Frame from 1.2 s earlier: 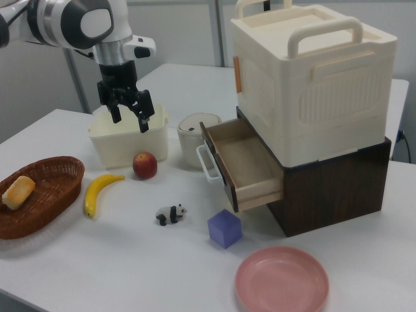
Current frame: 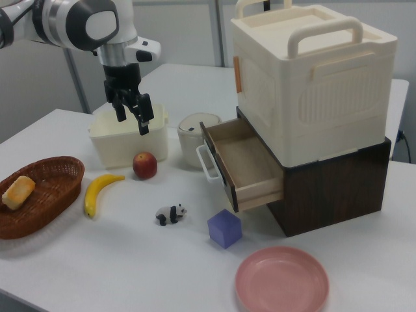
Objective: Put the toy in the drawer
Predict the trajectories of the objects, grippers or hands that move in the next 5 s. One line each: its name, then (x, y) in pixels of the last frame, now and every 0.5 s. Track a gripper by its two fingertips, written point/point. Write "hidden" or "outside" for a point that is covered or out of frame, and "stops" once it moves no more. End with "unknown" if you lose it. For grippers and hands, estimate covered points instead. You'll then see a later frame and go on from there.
panda toy: (170, 214) (170, 214) (170, 214) (170, 214) (170, 214) (170, 214) (170, 214) (170, 214) (170, 213) (174, 183) (178, 149)
gripper: (145, 134)/(125, 122) (153, 155)/(139, 140) (155, 185)/(144, 169) (167, 204)/(155, 188) (171, 210)/(159, 194) (175, 215)/(164, 199) (178, 220)/(166, 204) (178, 219)/(171, 209) (178, 218)/(172, 211) (188, 182)/(182, 176) (176, 145)/(170, 138)

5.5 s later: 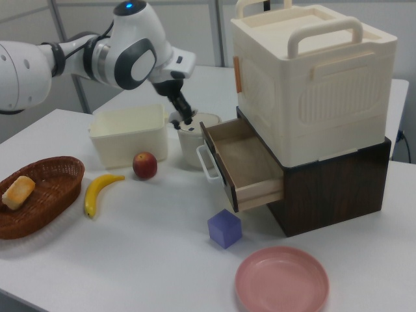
panda toy: (182, 118) (203, 129) (225, 141) (238, 151) (241, 158) stops
gripper: (191, 122)/(185, 114) (229, 121)/(222, 113) (248, 148)/(240, 139) (249, 154)/(241, 145) (250, 158)/(240, 147) (233, 130)/(223, 118) (192, 109)/(176, 97) (147, 114)/(122, 108) (142, 119)/(118, 114) (139, 122)/(115, 115) (138, 124)/(114, 118)

